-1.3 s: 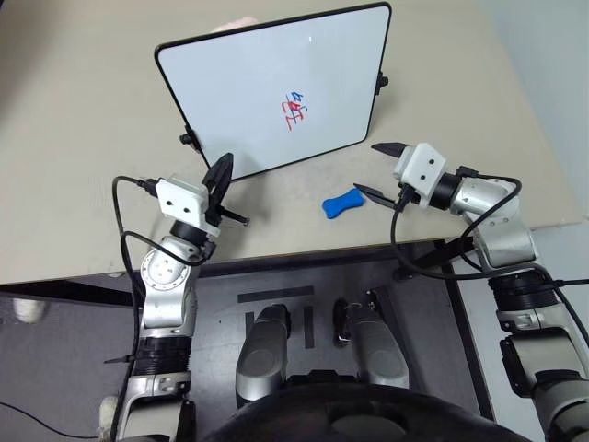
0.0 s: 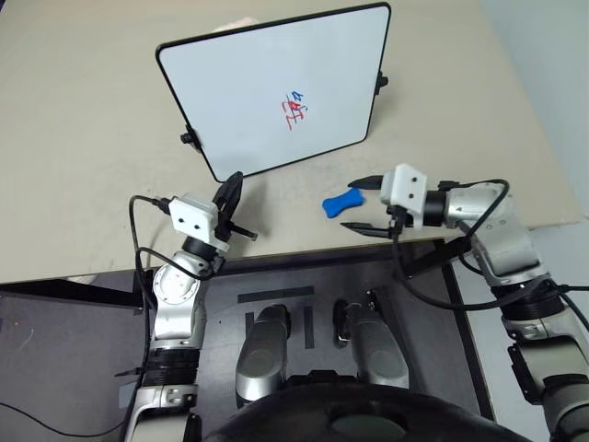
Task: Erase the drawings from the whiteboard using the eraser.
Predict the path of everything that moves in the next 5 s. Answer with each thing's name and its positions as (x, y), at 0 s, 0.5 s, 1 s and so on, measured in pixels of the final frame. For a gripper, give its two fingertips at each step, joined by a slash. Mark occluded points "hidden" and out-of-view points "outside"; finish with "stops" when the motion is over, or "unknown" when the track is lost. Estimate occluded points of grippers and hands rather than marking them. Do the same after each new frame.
blue bone-shaped eraser: (342, 203) (342, 203) (342, 203) (342, 201) (340, 197) (338, 200) (337, 199) (337, 197) (336, 197) (324, 165) (304, 109)
right gripper: (348, 185)/(341, 224) (341, 191)/(336, 229) (344, 192)/(340, 230) (346, 192)/(343, 229) (347, 190)/(344, 222) (344, 198)/(342, 210) (341, 199)/(340, 205) (339, 195)/(338, 211) (338, 196)/(336, 207) (327, 166)/(324, 170) (308, 110)/(306, 116)

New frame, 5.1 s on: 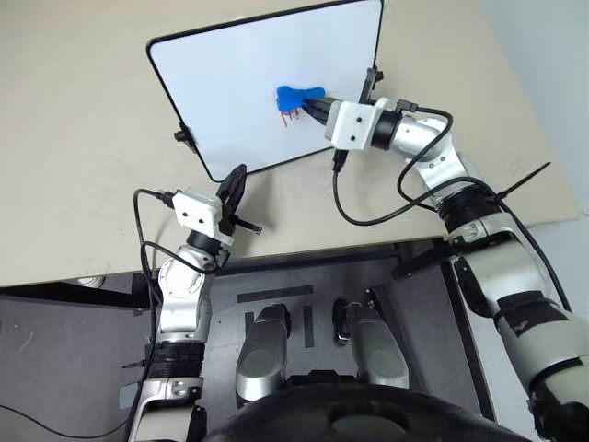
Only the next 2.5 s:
blue bone-shaped eraser: (300, 98) (289, 91) (280, 77) (289, 104) (306, 121) (329, 153)
right gripper: (305, 99)/(302, 105) (293, 94)/(291, 99) (285, 82)/(283, 87) (294, 107)/(291, 113) (310, 124)/(308, 129) (335, 156)/(332, 160)

